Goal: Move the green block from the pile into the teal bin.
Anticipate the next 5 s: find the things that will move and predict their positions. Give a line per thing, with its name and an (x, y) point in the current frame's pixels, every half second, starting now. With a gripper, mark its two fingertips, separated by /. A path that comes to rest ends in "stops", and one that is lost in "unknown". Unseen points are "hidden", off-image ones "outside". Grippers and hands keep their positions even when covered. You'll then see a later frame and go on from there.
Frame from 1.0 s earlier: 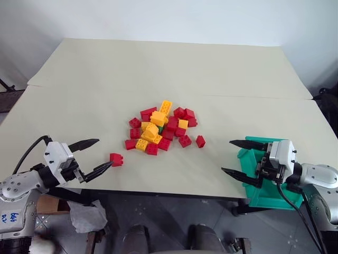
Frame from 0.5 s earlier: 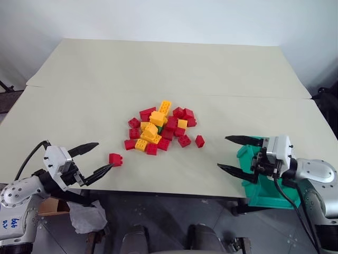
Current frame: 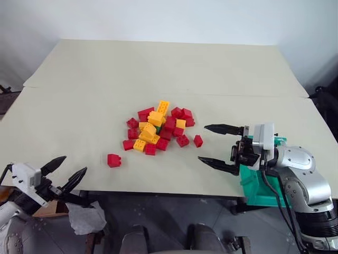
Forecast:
green block: (156, 129) hidden hidden hidden hidden (143, 126) (145, 126) (145, 126) (143, 126) (140, 126) (139, 126)
teal bin: (268, 171) (268, 171) (266, 168) (264, 167) (262, 166) (260, 164) (263, 169) (264, 166) (253, 158) (250, 156) (250, 156)
long yellow block: (163, 108) (163, 108) (159, 108) (156, 107) (156, 105) (156, 102) (158, 101) (158, 101) hidden (152, 100) (152, 100)
chunky yellow block: (155, 118) (155, 118) (151, 118) (148, 117) (150, 114) (152, 111) (155, 110) (155, 110) (153, 110) (150, 109) (149, 109)
curved yellow block: (149, 131) (148, 131) (144, 131) (140, 130) (142, 125) (143, 120) (146, 117) (146, 117) (144, 117) stops
long red block: (146, 112) (146, 112) (142, 113) (138, 112) (136, 110) (134, 108) (136, 106) (135, 106) (134, 106) (131, 107) (130, 107)
left gripper: (67, 156)/(87, 167) (72, 155)/(92, 167) (80, 152)/(99, 167) (87, 150)/(105, 166) (89, 148)/(107, 164) (91, 146)/(110, 162) (89, 147)/(108, 164) (88, 145)/(107, 162) (90, 144)/(109, 161) stops
right gripper: (204, 126)/(198, 157) (182, 131)/(177, 153) (156, 135)/(153, 146) (134, 133)/(133, 134) (145, 131)/(143, 134) (156, 130)/(154, 133) (180, 123)/(178, 140) (169, 114)/(164, 136) (144, 114)/(137, 133) (144, 117)/(137, 132) (143, 119)/(138, 130)

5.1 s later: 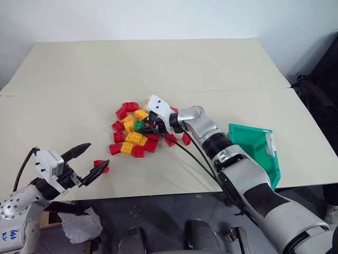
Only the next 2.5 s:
green block: (139, 126) (160, 97) (233, 97) (274, 106) (282, 139) (290, 173)
teal bin: (250, 156) (259, 160) (285, 172) (290, 175) (291, 176) (292, 178)
long yellow block: (152, 100) (157, 100) (161, 100) (166, 101) (168, 101) (170, 101)
chunky yellow block: (149, 109) (155, 109) (158, 109) (163, 109) stops
curved yellow block: (143, 116) (147, 116) (150, 116) (155, 115) (157, 116) (158, 116)
long red block: (130, 107) (135, 106) (138, 106) (144, 105) (145, 105) (147, 105)
left gripper: (91, 143)/(110, 160) (109, 140)/(124, 158) (137, 138)/(147, 161) (136, 142)/(145, 165) (148, 144)/(154, 170) (160, 147)/(164, 175)
right gripper: (143, 120)/(138, 130) (165, 89)/(161, 102) (241, 89)/(233, 103) (285, 101)/(273, 112) (302, 124)/(285, 138) (318, 148)/(297, 165)

